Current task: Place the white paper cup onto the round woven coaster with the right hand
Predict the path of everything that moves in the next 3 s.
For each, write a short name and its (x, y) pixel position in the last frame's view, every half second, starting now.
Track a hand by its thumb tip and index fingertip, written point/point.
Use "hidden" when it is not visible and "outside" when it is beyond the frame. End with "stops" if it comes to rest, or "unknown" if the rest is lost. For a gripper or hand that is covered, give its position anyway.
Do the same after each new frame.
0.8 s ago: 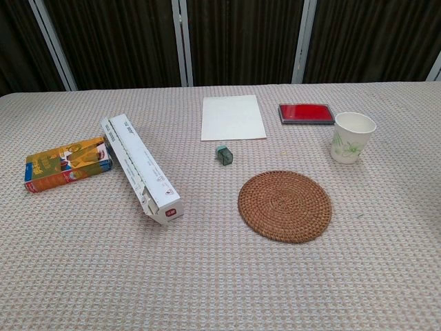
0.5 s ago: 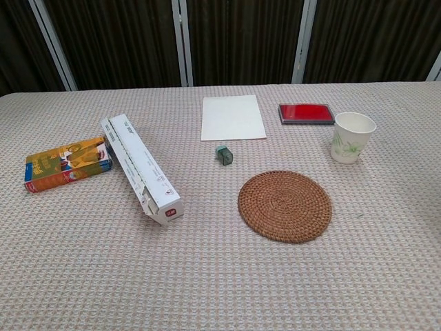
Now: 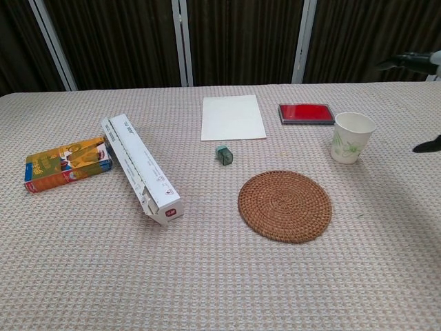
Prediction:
white paper cup: (351, 138) (351, 138) (353, 139) (338, 123) (311, 154) (290, 178) (290, 177)
right robot hand: (413, 150)/(377, 66) (360, 144)/(335, 85) (358, 143)/(342, 114) (343, 128)/(324, 97) (319, 159)/(292, 127) (304, 183)/(267, 142) (325, 181)/(266, 105)

